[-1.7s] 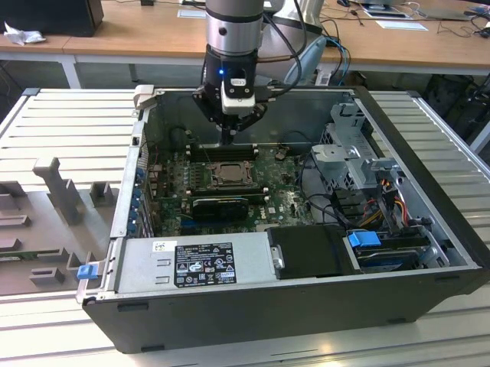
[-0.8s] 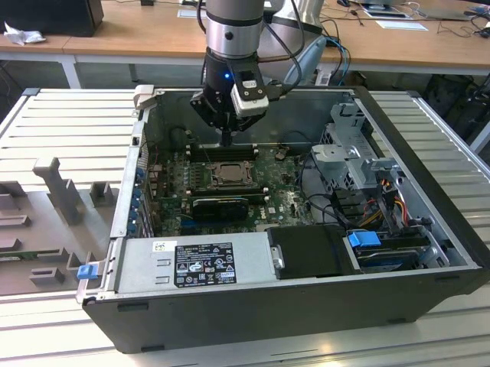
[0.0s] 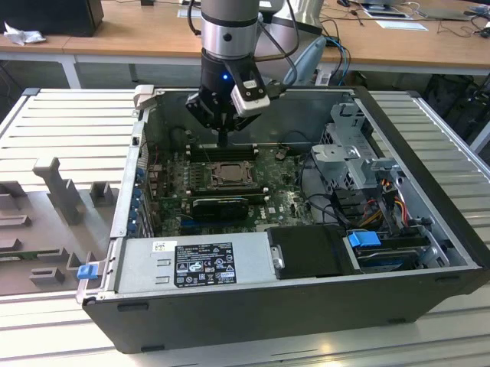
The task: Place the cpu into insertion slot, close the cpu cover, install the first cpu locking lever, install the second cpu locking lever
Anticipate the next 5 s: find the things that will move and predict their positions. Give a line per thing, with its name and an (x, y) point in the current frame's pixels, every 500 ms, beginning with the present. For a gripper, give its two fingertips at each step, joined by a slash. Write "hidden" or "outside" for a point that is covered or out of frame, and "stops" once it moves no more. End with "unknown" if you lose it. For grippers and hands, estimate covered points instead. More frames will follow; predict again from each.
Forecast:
gripper: (223, 146)/(222, 146) (222, 146)/(222, 146) (222, 147)/(222, 147) (219, 148)/(219, 148) (216, 148)/(215, 148) (216, 149)/(215, 149) (213, 148)/(212, 148) (209, 149)/(208, 149) (202, 149)/(201, 149) (197, 149)/(197, 149) (193, 147)/(193, 147)

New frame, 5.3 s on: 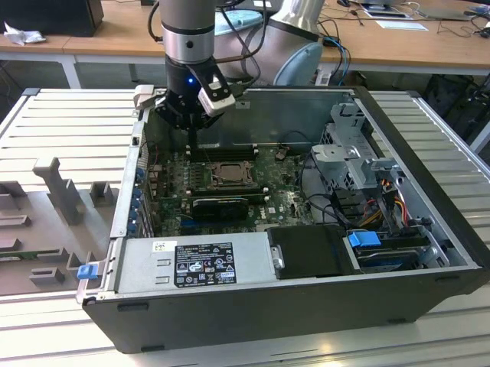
first metal CPU locking lever: (206, 154) (211, 154) (216, 155) (221, 155) (226, 156) (226, 156) (226, 157) (227, 158) (227, 159) stops
gripper: (193, 144)/(193, 144) (206, 142)/(206, 142) (219, 143)/(219, 143) (222, 141)/(222, 141) (223, 145)/(223, 145) (226, 148)/(226, 148) (231, 151)/(230, 151) (233, 153)/(233, 153) (235, 155)/(235, 155) (237, 157)/(237, 157) (237, 158)/(237, 158)

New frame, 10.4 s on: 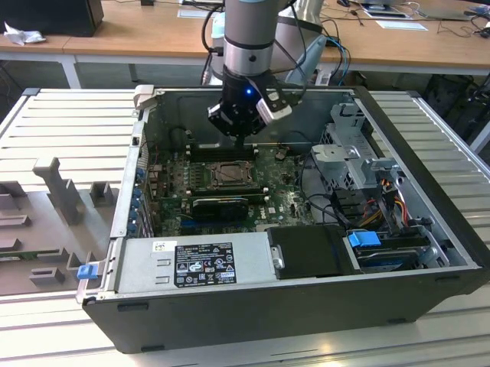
gripper: (239, 149)/(239, 149) (240, 152)/(240, 152) (241, 161)/(241, 161) (241, 171)/(241, 171) (237, 178)/(237, 178) (224, 180)/(224, 180) (220, 184)/(219, 184) (217, 187)/(217, 187) (215, 187)/(215, 187) (214, 186)/(213, 186) (211, 185)/(211, 185)

